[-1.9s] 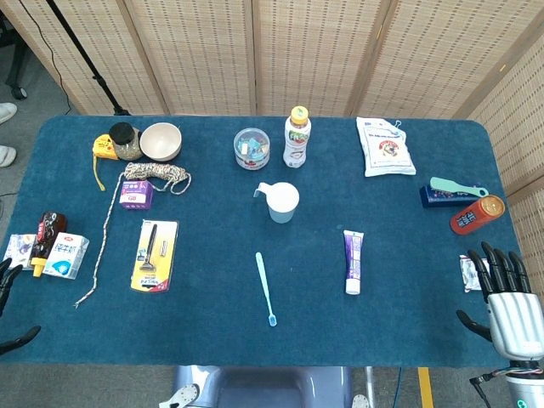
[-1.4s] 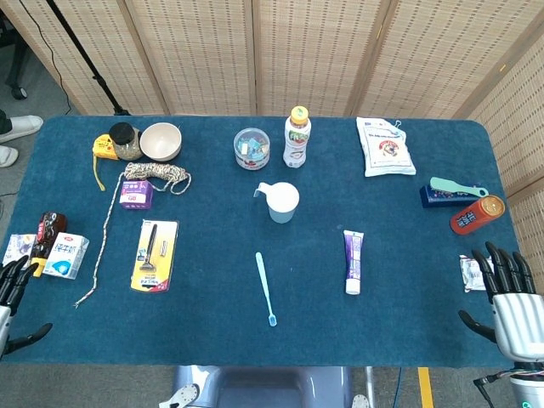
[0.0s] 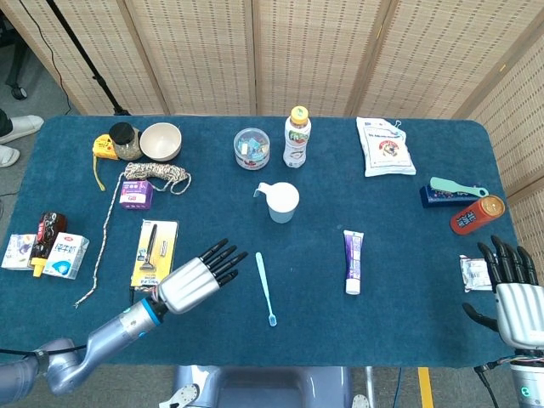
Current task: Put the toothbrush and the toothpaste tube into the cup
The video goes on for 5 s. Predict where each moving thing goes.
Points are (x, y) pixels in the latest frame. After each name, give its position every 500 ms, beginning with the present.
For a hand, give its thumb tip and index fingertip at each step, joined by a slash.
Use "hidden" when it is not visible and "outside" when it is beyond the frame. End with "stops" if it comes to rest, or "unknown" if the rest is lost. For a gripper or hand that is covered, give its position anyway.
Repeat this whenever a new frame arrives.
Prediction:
light blue toothbrush: (266, 289) (266, 289) (266, 289) (266, 289) (267, 289) (270, 288) (271, 285) (271, 282) (276, 263) (280, 234) (277, 208)
left robot hand: (212, 287)/(237, 273) (263, 297)/(275, 290) (270, 296)/(283, 290) (271, 296)/(283, 292) (273, 296)/(285, 292) (276, 294)/(286, 292) (276, 293)/(285, 290) (275, 291)/(284, 287) (278, 269)/(285, 263) (284, 242)/(289, 235) (284, 219)/(289, 210)
right robot hand: (463, 304)/(479, 243) (469, 300)/(488, 240) (472, 298)/(491, 237) (472, 299)/(491, 237) (472, 299)/(491, 237) (471, 299)/(491, 238) (470, 300)/(489, 238) (469, 300)/(488, 239) (466, 301)/(484, 239) stops

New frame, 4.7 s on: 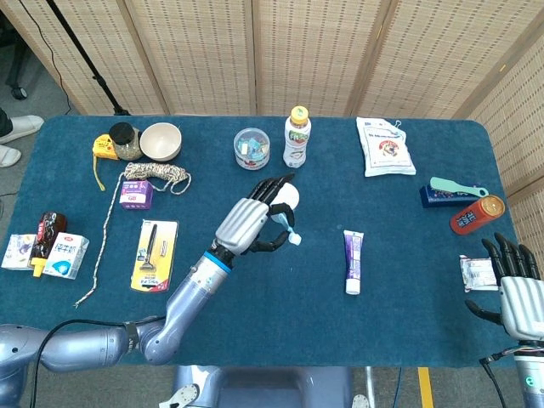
light blue toothbrush: (281, 221) (274, 199) (269, 190) (286, 195) (291, 192) stops
left robot hand: (288, 233)/(292, 225) (281, 209)/(286, 200) (278, 196)/(280, 186) (289, 200)/(291, 188) (289, 200)/(295, 168) (266, 205)/(270, 155) (139, 233)/(139, 184) (56, 277)/(49, 224) (50, 286)/(44, 235) stops
right robot hand: (466, 301)/(483, 240) (464, 301)/(481, 240) (463, 301)/(479, 240) (465, 300)/(480, 238) (464, 300)/(479, 238) (462, 302)/(476, 241) (450, 297)/(443, 237) (407, 296)/(373, 250) (382, 290)/(339, 259) (360, 277)/(337, 264) (355, 275)/(338, 264)

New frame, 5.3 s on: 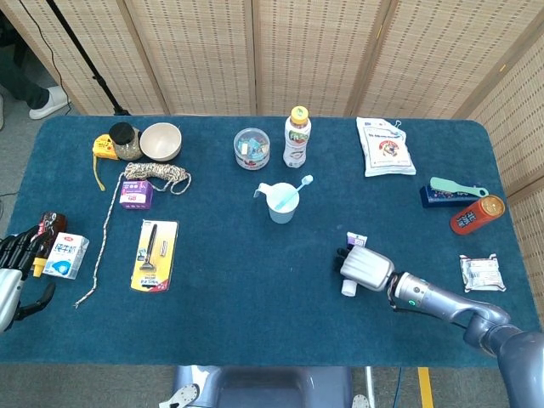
purple toothpaste tube: (353, 264) (346, 261) (324, 239) (304, 199) (294, 192) (294, 193) (294, 196) stops
right robot hand: (352, 275)/(338, 263) (344, 276)/(333, 262) (325, 250)/(321, 235) (302, 210)/(300, 195) (292, 202)/(289, 188) (292, 201)/(290, 188) (291, 203)/(290, 189) (287, 204)/(286, 190) (284, 204)/(282, 190) (292, 197)/(286, 180) (340, 206)/(334, 174)

